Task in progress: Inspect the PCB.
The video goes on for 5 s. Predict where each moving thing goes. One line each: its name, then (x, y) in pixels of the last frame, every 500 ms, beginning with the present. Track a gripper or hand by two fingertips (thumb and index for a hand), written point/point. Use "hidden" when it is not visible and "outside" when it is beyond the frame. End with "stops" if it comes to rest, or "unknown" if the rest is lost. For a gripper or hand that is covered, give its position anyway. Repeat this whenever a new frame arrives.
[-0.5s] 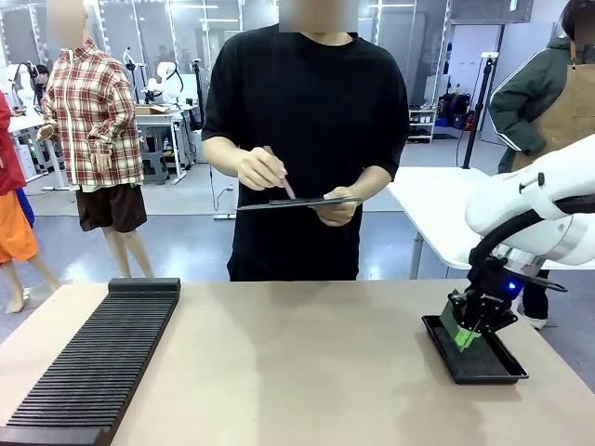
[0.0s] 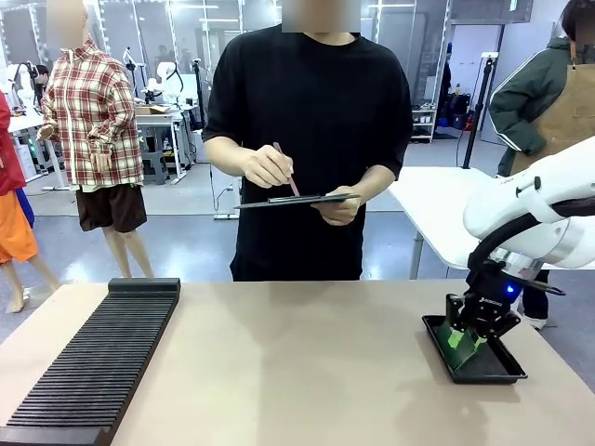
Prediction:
human hand on the left: (291, 164)/(290, 175) (296, 162)/(294, 171) (300, 159)/(298, 168) (288, 162)/(288, 169) (245, 174)/(246, 182) (231, 178)/(233, 185) (253, 185)/(254, 194) (286, 194)/(281, 201) (288, 198)/(285, 205) (269, 200)/(276, 212) (254, 203)/(269, 216)
human hand on the right: (326, 195)/(312, 205) (338, 195)/(324, 205) (349, 195)/(336, 205) (358, 205)/(355, 217) (337, 202)/(333, 216) (320, 202)/(321, 216) (312, 200)/(312, 214) (324, 197)/(316, 210) (330, 197)/(321, 210) (326, 200)/(320, 214) (323, 202)/(318, 216)
robot's right gripper: (482, 349)/(443, 337) (486, 347)/(444, 335) (500, 336)/(455, 327) (500, 340)/(455, 330) (500, 340)/(455, 330) (500, 340)/(455, 330) (506, 335)/(460, 324) (556, 314)/(519, 281) outside outside outside

